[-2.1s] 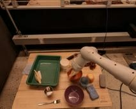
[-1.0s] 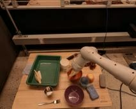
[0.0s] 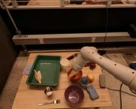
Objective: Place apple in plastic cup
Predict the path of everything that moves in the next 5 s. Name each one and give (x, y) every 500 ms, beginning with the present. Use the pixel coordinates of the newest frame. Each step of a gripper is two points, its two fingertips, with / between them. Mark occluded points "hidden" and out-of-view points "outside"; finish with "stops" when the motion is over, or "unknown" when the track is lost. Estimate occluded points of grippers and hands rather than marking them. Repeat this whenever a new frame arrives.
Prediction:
robot's right gripper: (70, 77)/(66, 70) (72, 75)/(68, 68) (81, 68)/(76, 60) (94, 65)/(88, 57) (95, 66)/(87, 56) (98, 69)/(86, 55) (98, 76)/(86, 63) (100, 80)/(88, 68) (99, 84)/(88, 72) (99, 86)/(88, 73) (98, 84)/(88, 73)

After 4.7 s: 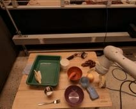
robot's right gripper: (99, 86)/(88, 73) (99, 82)/(89, 71) (99, 81)/(90, 68) (100, 80)/(92, 68) (99, 80)/(92, 67) (96, 80)/(89, 68) (94, 81)/(86, 69) (93, 81)/(85, 70) (90, 79)/(86, 74) (90, 75)/(89, 74) (89, 74)/(88, 73)

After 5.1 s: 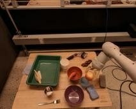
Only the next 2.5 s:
red and yellow apple: (89, 76) (87, 78) (86, 78) (84, 78) (84, 78) (85, 80)
robot's right gripper: (88, 74)/(88, 74) (86, 76)/(85, 75) (86, 79)/(82, 75) (88, 81)/(79, 73) stops

